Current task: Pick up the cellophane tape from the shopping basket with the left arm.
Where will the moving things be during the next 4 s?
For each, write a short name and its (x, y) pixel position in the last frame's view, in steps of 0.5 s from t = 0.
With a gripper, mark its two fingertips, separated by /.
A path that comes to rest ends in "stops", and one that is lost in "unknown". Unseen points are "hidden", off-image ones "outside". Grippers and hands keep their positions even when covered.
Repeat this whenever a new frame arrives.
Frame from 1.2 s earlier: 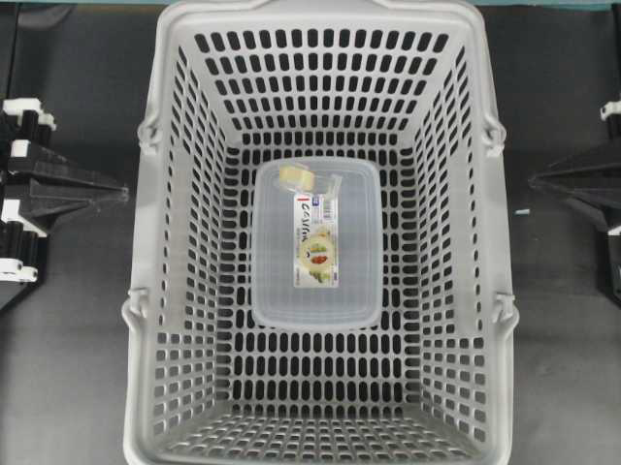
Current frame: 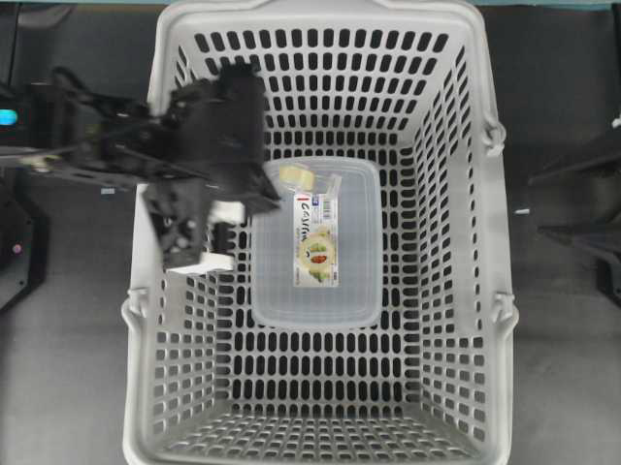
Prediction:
yellowish cellophane tape roll: (317, 252) (317, 252) (317, 252) (317, 252) (315, 249) (325, 225) stops
robot's left gripper: (279, 191)/(278, 213) (309, 185)/(305, 259) (320, 209)/(315, 278) (322, 218)/(317, 284) (317, 231)/(313, 273) (329, 202)/(326, 249) (330, 189)/(326, 240) stops
robot's right gripper: (561, 245)/(552, 175) (578, 246)/(567, 164) (583, 246)/(571, 164) (588, 247)/(576, 164) (589, 248)/(577, 166) (592, 248)/(578, 167) stops

